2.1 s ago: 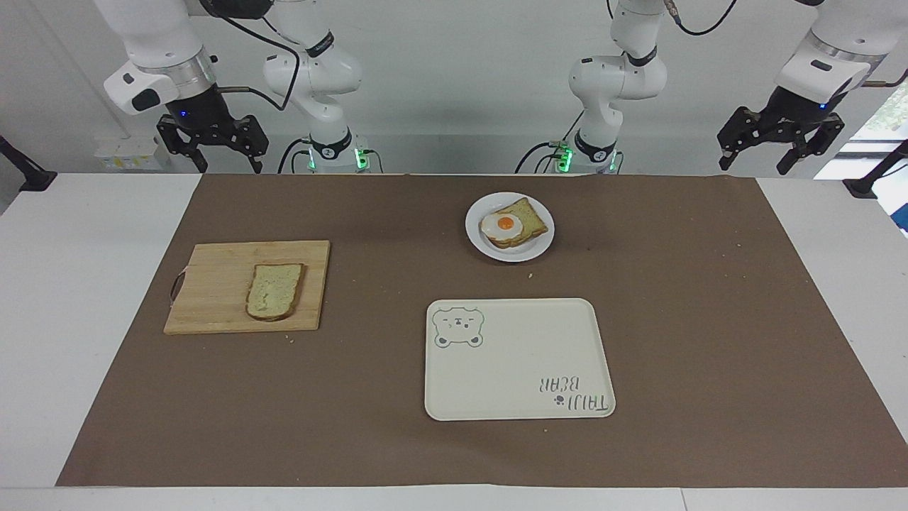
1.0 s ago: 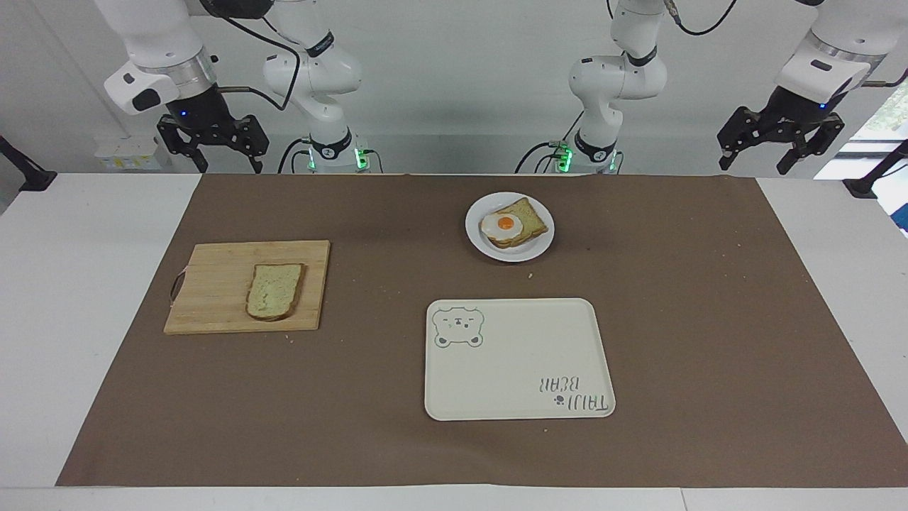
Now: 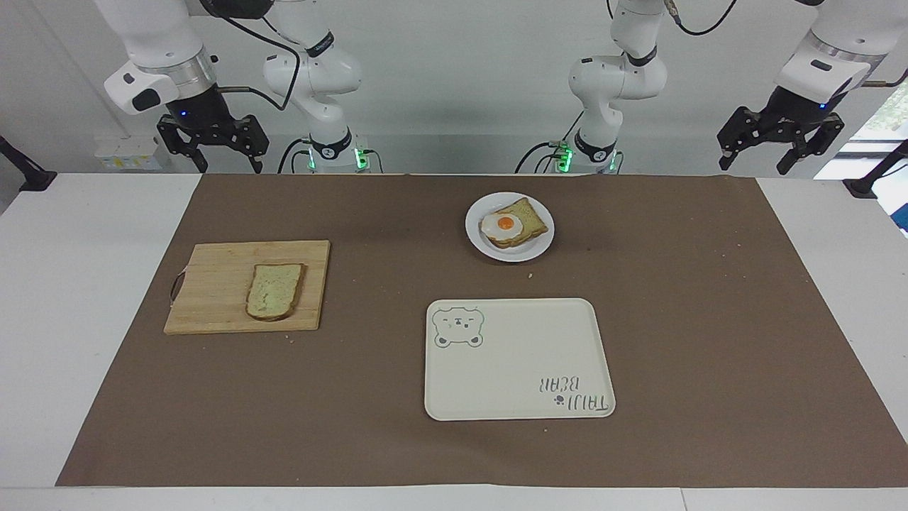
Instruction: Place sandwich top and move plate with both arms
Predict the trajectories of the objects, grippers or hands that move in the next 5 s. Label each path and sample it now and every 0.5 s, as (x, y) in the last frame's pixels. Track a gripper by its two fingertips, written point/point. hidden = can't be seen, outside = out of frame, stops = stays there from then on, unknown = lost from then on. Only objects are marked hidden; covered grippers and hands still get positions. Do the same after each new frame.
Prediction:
robot's right gripper: (206, 169)/(257, 170) (206, 169)/(257, 170) (206, 169)/(257, 170) (206, 169)/(257, 170) (205, 175)/(256, 175) (210, 201)/(261, 201) (212, 249)/(260, 249) (222, 294)/(266, 295) (234, 309)/(272, 310) (237, 306)/(272, 307) (250, 308)/(264, 308)

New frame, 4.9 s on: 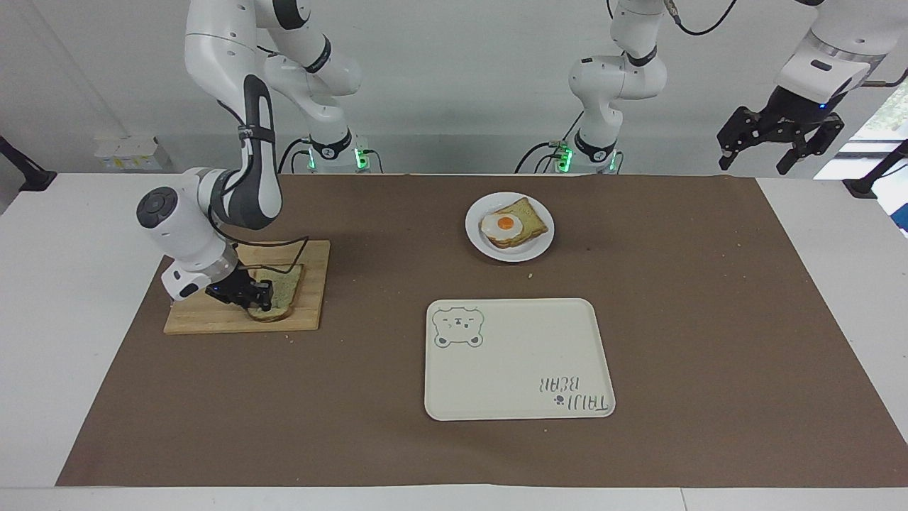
plain bread slice: (275, 291) (276, 291) (277, 292) (287, 275) (328, 254) (413, 237) (476, 225) (513, 219) (521, 218) (517, 226) (515, 230)
robot's right gripper: (249, 308)/(267, 308) (253, 308)/(258, 308) (253, 307)/(258, 307) (270, 276)/(275, 275) (319, 253)/(323, 251) (395, 243)/(399, 242) (460, 233)/(465, 231) (505, 223)/(509, 222) (502, 227)/(506, 226) (499, 236)/(503, 236) (495, 239)/(500, 238)

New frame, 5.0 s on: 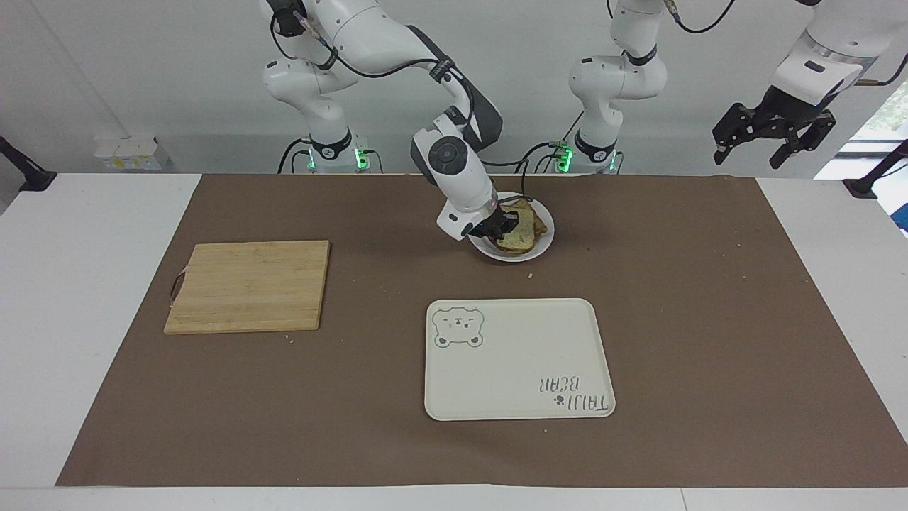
robot's left gripper: (720, 160)/(772, 164) (720, 160)/(772, 164) (711, 159)/(760, 165) (667, 152)/(706, 166) (618, 172)/(645, 189) (590, 178)/(609, 196) (570, 192)/(583, 209) (563, 203)/(572, 217) (548, 214)/(555, 225) (544, 218)/(546, 221) (543, 218)/(544, 218)
robot's right gripper: (495, 239)/(500, 239) (480, 242)/(510, 237) (465, 248)/(503, 242) (413, 254)/(455, 251) (361, 241)/(406, 241) (303, 210)/(351, 214) (260, 177)/(309, 184) (184, 156)/(233, 163) (187, 173)/(237, 180) (198, 187)/(247, 193) (198, 188)/(247, 194)

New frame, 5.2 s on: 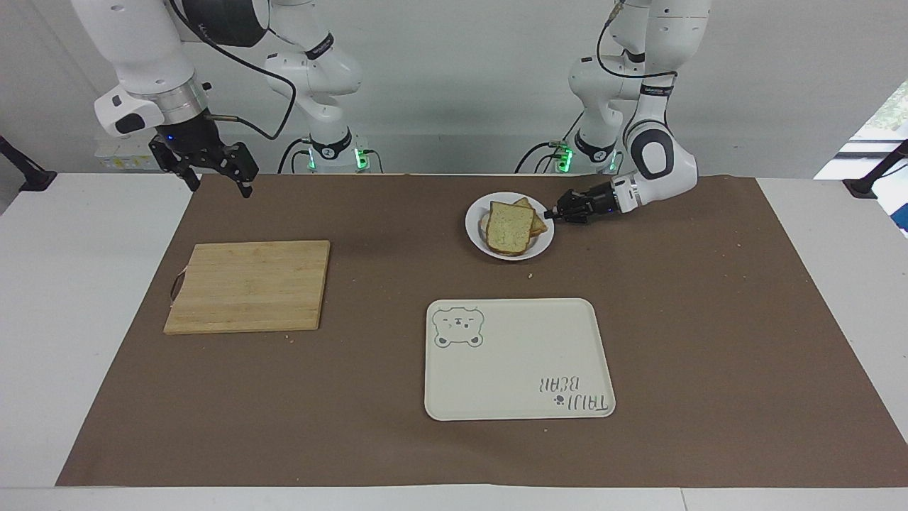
plain bread slice: (509, 229) (525, 234) (545, 279) (543, 350) (529, 368) (518, 368) stops
white round plate: (509, 226) (524, 232) (542, 277) (539, 344) (526, 360) (516, 359) stops
toast with fried egg: (514, 223) (528, 229) (546, 273) (543, 336) (529, 351) (519, 352) stops
robot's left gripper: (543, 216)/(543, 217) (559, 222)/(559, 223) (580, 261)/(580, 262) (571, 319)/(571, 320) (553, 330)/(554, 330) (560, 326)/(567, 332) (610, 302)/(641, 313) (686, 221)/(735, 233) (707, 171)/(761, 180) (712, 170)/(766, 178) (712, 164)/(768, 172)

